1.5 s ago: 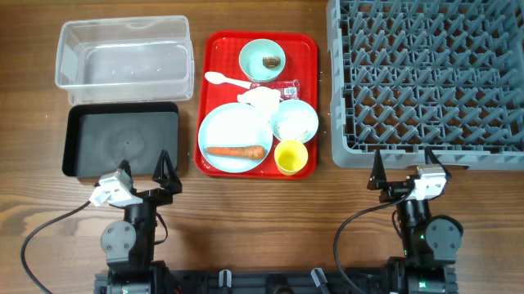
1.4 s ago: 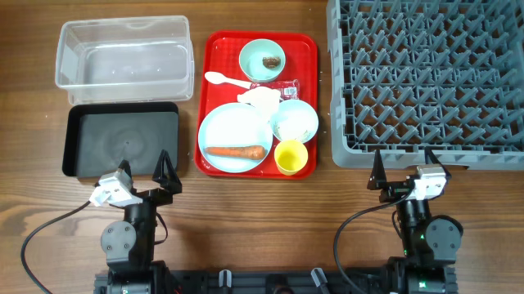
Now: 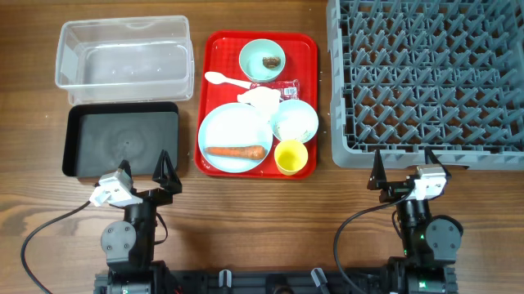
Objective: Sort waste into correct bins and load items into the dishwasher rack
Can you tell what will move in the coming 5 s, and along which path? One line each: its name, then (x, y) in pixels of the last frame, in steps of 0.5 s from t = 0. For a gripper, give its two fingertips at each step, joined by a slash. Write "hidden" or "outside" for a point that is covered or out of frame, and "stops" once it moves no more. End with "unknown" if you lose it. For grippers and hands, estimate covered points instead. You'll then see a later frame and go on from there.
carrot: (237, 152) (237, 152) (237, 152) (237, 152) (237, 152) (237, 152) (237, 153) (218, 155) (171, 156) (123, 156) (112, 156)
robot's left gripper: (127, 161)/(163, 151) (127, 161)/(163, 151) (116, 151)/(155, 144) (86, 101)/(137, 91) (99, 93)/(147, 77) (172, 104)/(203, 88) (216, 152)/(238, 140) (223, 154)/(230, 150) (181, 112)/(188, 109) (90, 156)/(93, 150) (83, 126)/(95, 105)
robot's right gripper: (378, 150)/(424, 147) (378, 150)/(424, 147) (391, 142)/(444, 139) (397, 128)/(466, 109) (381, 82)/(430, 65) (357, 77)/(392, 78) (358, 80)/(394, 82) (359, 80)/(395, 82) (360, 77)/(397, 79) (361, 72)/(397, 75) (361, 72)/(397, 75)

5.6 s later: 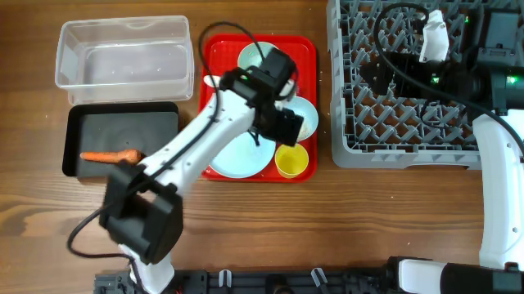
yellow cup: (292, 159) (297, 129) (302, 98) (308, 68) (330, 89) (353, 110) (366, 123) stops
light blue plate: (238, 143) (238, 143) (238, 143) (238, 143) (238, 143) (238, 143) (238, 143) (238, 143) (237, 145) (234, 151) (231, 156)
crumpled white napkin: hidden hidden hidden (260, 103) (260, 103) (260, 103) (260, 103) (260, 103) (257, 105) (251, 110) (244, 115)
red tray: (257, 108) (257, 108) (257, 108) (257, 108) (257, 108) (257, 108) (257, 108) (257, 108) (257, 110) (255, 115) (254, 120)
mint green bowl: (261, 64) (261, 64) (261, 64) (261, 64) (261, 64) (261, 64) (261, 64) (261, 64) (260, 66) (256, 70) (253, 75)
white plastic spoon: (231, 85) (231, 85) (231, 85) (231, 85) (231, 85) (231, 85) (231, 85) (231, 85) (230, 87) (227, 93) (225, 99)
robot's left gripper: (259, 125)/(294, 136) (274, 149)/(274, 149) (275, 113)/(275, 113) (288, 67)/(288, 67) (287, 66)/(287, 65) (218, 89)/(240, 86) (211, 89)/(237, 86) (211, 88)/(238, 85) (137, 82)/(166, 65) (131, 88)/(161, 69) (130, 88)/(161, 69)
robot's right gripper: (362, 72)/(398, 75) (364, 74)/(401, 77) (363, 76)/(400, 81) (326, 72)/(334, 55) (326, 71)/(333, 63) (383, 114)/(409, 125) (357, 118)/(382, 127) (356, 101)/(390, 112) (260, 128)/(282, 126) (262, 167)/(270, 167) (266, 161)/(266, 161)

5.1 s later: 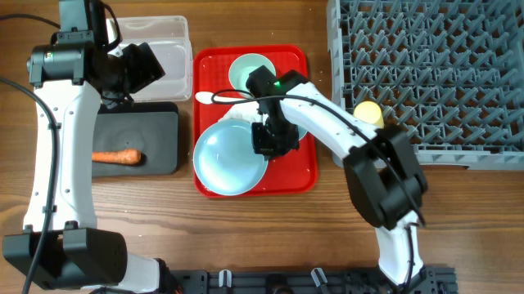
light blue plate: (231, 158) (255, 124) (278, 91) hidden hidden (422, 20) (427, 30) (431, 39) (429, 43) stops
robot's left gripper: (130, 88)/(161, 69) (129, 88)/(160, 69) (126, 88)/(157, 69) (126, 89)/(158, 71) (125, 88)/(157, 68) (123, 86)/(157, 66) (123, 86)/(157, 66) (123, 85)/(156, 65) (123, 85)/(157, 65) (189, 97)/(227, 97) (223, 113)/(253, 112)
robot's right gripper: (267, 158)/(268, 158) (323, 100)/(323, 100) (320, 96)/(320, 96) (422, 19)/(422, 20) (493, 15)/(493, 15) (476, 31)/(476, 31) (465, 16)/(466, 16) (450, 20)/(480, 18) (425, 21)/(480, 18) (350, 54)/(385, 48) (352, 62)/(389, 57)

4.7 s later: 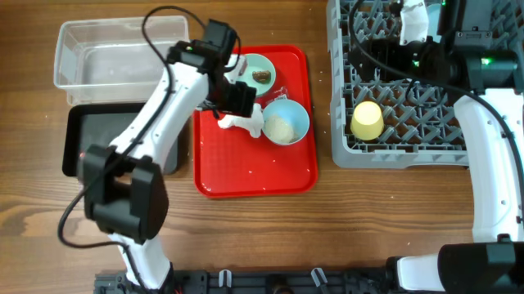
light blue bowl: (286, 122) (286, 122) (286, 122) (286, 122) (286, 122) (286, 122) hidden (280, 122) (226, 117) (163, 117) (126, 121)
white rice: (280, 129) (280, 129) (280, 129) (280, 129) (280, 129) hidden hidden hidden (196, 123) (157, 127) (120, 138)
crumpled white napkin: (243, 118) (243, 120) (231, 112) (181, 75) (153, 66) stops
robot's left gripper: (219, 106)/(251, 111) (225, 118)/(252, 113) (237, 123)/(237, 123) (167, 55)/(168, 54) (126, 65)/(163, 50) (247, 102)/(285, 111) (287, 130)/(307, 150) (296, 139)/(298, 141) (265, 122)/(265, 122) (168, 101)/(169, 100) (134, 111)/(134, 111)
robot's right gripper: (349, 57)/(385, 52) (354, 62)/(391, 58) (354, 65)/(391, 61) (354, 65)/(392, 62) (354, 66)/(392, 63) (354, 67)/(392, 64) (354, 71)/(391, 68) (354, 71)/(391, 68) (354, 71)/(391, 68) (354, 72)/(391, 69) (354, 76)/(391, 73)

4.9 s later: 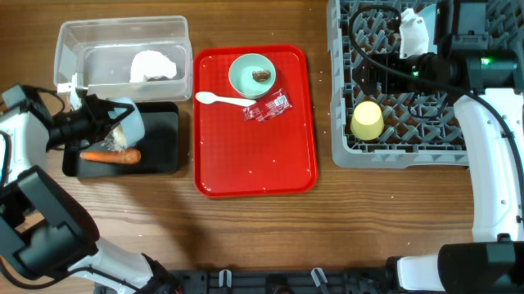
light blue bowl: (125, 123) (129, 113) (135, 118) (243, 133) (246, 140) (246, 143) (296, 105) (388, 31) (386, 31) (372, 48) (361, 62)
white rice: (119, 137) (124, 141) stops
robot's left gripper: (134, 108)/(134, 108) (126, 100)/(126, 100) (127, 101)/(127, 101) (267, 131)/(267, 131) (222, 83)/(260, 82) (125, 85)/(161, 63) (125, 87)/(162, 65) (144, 89)/(179, 69) (145, 90)/(181, 70) (145, 86)/(181, 66) (145, 85)/(181, 64)
robot's right gripper: (354, 75)/(391, 72) (353, 81)/(391, 79) (353, 81)/(391, 78) (353, 80)/(392, 77) (348, 74)/(384, 74) (256, 140)/(276, 136) (348, 65)/(349, 65) outside (394, 20)/(394, 20) (391, 27)/(393, 26) (343, 51)/(370, 26)

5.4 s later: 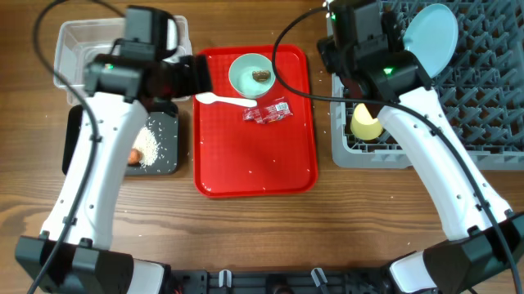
red wrapper: (268, 110) hidden hidden hidden (277, 110) hidden hidden hidden hidden (287, 135) (287, 135)
robot's left gripper: (170, 83)/(210, 76) (260, 118)/(290, 116) (259, 115)/(284, 102) (276, 111)/(276, 111) (272, 107)/(298, 118) (285, 92)/(299, 116) (284, 87)/(298, 109) (282, 112)/(282, 112) (274, 123)/(274, 123) (235, 84)/(235, 84) (280, 128)/(298, 150)
robot's right gripper: (336, 44)/(379, 27) (320, 62)/(347, 57) (323, 67)/(350, 63) (323, 68)/(350, 65) (323, 69)/(350, 65) (324, 66)/(352, 62) (357, 50)/(394, 46) (358, 58)/(395, 54) (336, 80)/(367, 71) stops

